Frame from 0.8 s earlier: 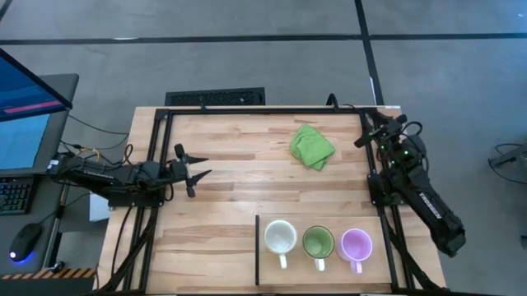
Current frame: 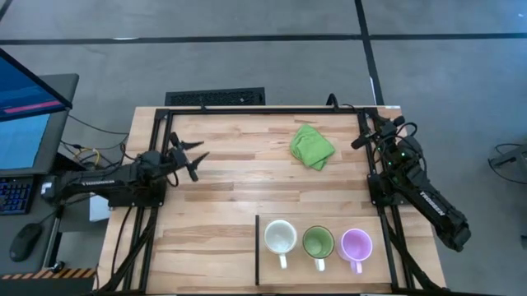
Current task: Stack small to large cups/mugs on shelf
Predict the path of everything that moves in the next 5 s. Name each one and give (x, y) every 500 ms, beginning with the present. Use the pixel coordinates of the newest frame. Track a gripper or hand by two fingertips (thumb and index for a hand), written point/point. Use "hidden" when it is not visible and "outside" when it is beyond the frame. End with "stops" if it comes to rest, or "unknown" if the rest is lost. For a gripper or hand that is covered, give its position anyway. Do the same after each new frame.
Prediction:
robot's left gripper: (206, 146)/(211, 155) (198, 129)/(204, 137) (198, 129)/(203, 137) (193, 132)/(198, 140) stops

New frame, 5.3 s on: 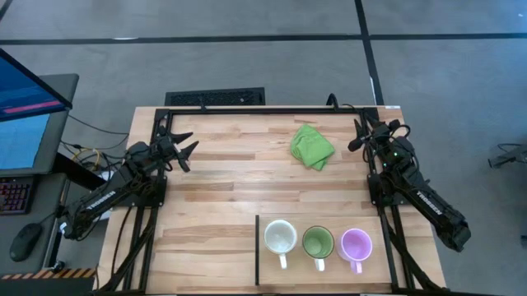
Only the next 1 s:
human hand: outside (4, 254)/(21, 252) (5, 250)/(18, 234)

